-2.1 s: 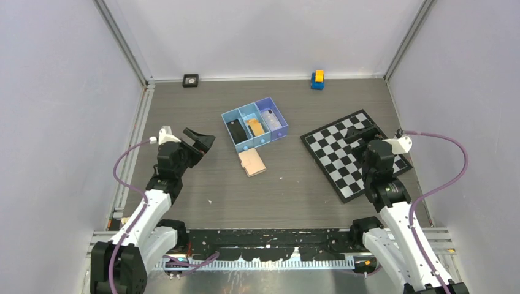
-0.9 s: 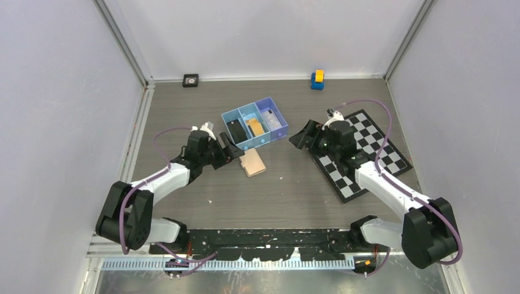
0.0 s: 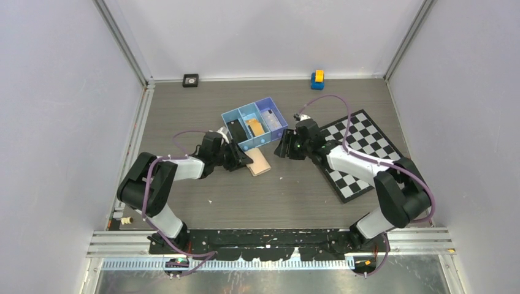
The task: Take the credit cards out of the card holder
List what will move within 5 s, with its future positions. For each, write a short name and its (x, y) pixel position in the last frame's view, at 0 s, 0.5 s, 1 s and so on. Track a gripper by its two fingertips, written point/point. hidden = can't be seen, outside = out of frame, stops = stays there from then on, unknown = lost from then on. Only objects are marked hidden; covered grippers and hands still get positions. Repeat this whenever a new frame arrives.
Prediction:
tan card holder: (257, 162) (261, 161) (265, 160) (265, 161) (264, 163) (265, 164) (267, 164) (272, 165) (275, 165) (278, 166) (279, 167)
robot's left gripper: (247, 164)/(252, 160) (254, 163)/(257, 160) (258, 161)/(262, 159) (260, 161)/(264, 159) (261, 159)/(263, 158) (261, 160)/(265, 158) (262, 160)/(266, 158) (265, 158)/(269, 157) (271, 162)/(275, 161) stops
robot's right gripper: (276, 152)/(287, 154) (275, 157)/(281, 158) (274, 160)/(277, 160) (271, 161)/(275, 161) (268, 162)/(274, 161) (268, 157)/(282, 156) (266, 158)/(279, 157) (273, 153)/(280, 154) (277, 154)/(284, 155) (286, 157)/(287, 157) (276, 161)/(277, 161)

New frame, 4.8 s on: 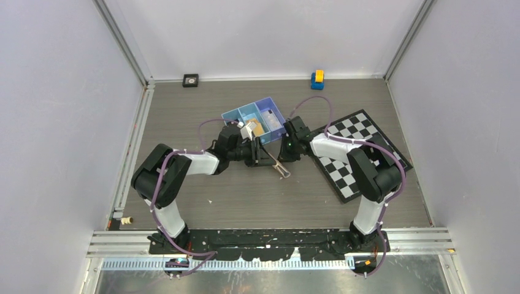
robot's left gripper: (272, 163)/(276, 162) (272, 163)/(277, 162) (271, 163)/(275, 162) (272, 160)/(276, 160) (283, 162)/(285, 161) (287, 158)/(289, 158) (285, 159)/(287, 159) (289, 152)/(291, 152) (288, 153)/(290, 153) (281, 165)/(283, 165) (274, 174)/(274, 174)
robot's right gripper: (279, 160)/(279, 160) (275, 162)/(276, 162) (285, 151)/(293, 153) (291, 153)/(293, 154) (292, 162)/(292, 162) (285, 161)/(285, 161) (280, 158)/(280, 158) (299, 154)/(299, 154) (305, 143)/(311, 146) (301, 154)/(304, 155) (302, 159)/(302, 159)

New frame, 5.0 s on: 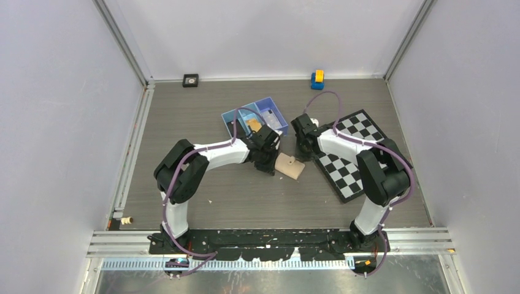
tan card holder: (289, 166) (278, 166) (278, 166) (279, 166) (278, 166) stops
robot's left gripper: (273, 173)/(273, 173) (261, 162)/(262, 162) (262, 169)/(267, 168) (268, 169)/(274, 168) (266, 168)/(272, 166) (268, 166)/(269, 166) stops
robot's right gripper: (301, 160)/(301, 160) (289, 166)/(293, 166) (275, 163)/(292, 163) (279, 163)/(286, 164) (278, 163)/(285, 164) (278, 163)/(286, 163) (280, 163)/(290, 161) (282, 163)/(292, 160) (276, 162)/(286, 159) (292, 156)/(298, 155) (274, 165)/(289, 161)

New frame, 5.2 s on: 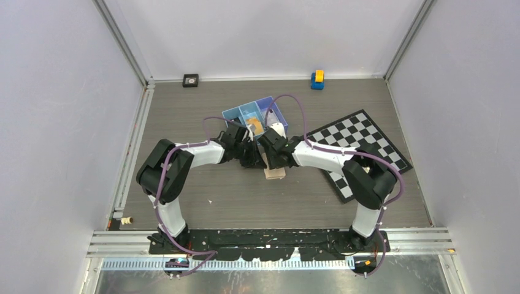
robot's right gripper: (275, 163)/(285, 161) (280, 159)/(287, 158) (297, 157)/(301, 155) (281, 159)/(298, 157) (287, 159)/(292, 159) (285, 160)/(285, 160) (277, 157)/(277, 157) (276, 157)/(276, 157) (277, 156)/(277, 156) (282, 154)/(287, 154) (284, 159)/(299, 163)

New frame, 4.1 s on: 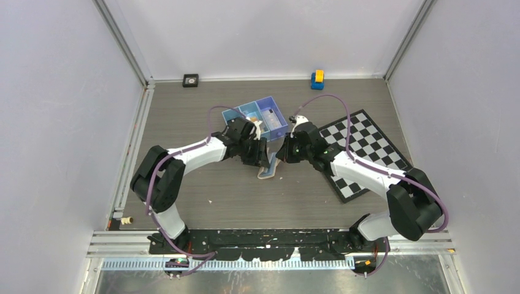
robot's right gripper: (278, 156)/(278, 156) (282, 153)/(292, 154) (282, 159)/(295, 162) (282, 165)/(283, 165) (278, 160)/(278, 160) (275, 159)/(275, 159) (274, 159)/(274, 159) (273, 157)/(281, 159) (272, 157)/(284, 161) (272, 154)/(280, 157) (274, 153)/(278, 155)

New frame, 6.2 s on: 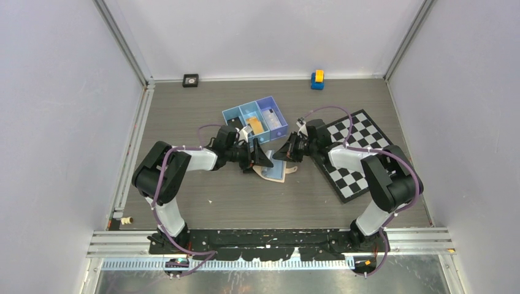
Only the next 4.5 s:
tan card holder: (271, 167) (271, 167) (271, 167) (270, 161) (269, 158) (269, 155) (271, 159) (270, 168) stops
robot's left gripper: (264, 170)/(273, 165) (264, 171)/(272, 166) (265, 169)/(271, 165) (267, 165)/(268, 164) (266, 158)/(267, 157) (264, 156)/(266, 155) (263, 158)/(268, 155) (264, 165)/(269, 162) (259, 168)/(268, 161) (251, 167)/(261, 158)
robot's right gripper: (274, 157)/(274, 157) (274, 158)/(274, 158) (277, 159)/(277, 159) (272, 156)/(276, 159) (272, 151)/(272, 152) (276, 151)/(276, 152) (275, 157)/(275, 157) (271, 163)/(275, 164) (264, 159)/(268, 161) (258, 158)/(261, 159)

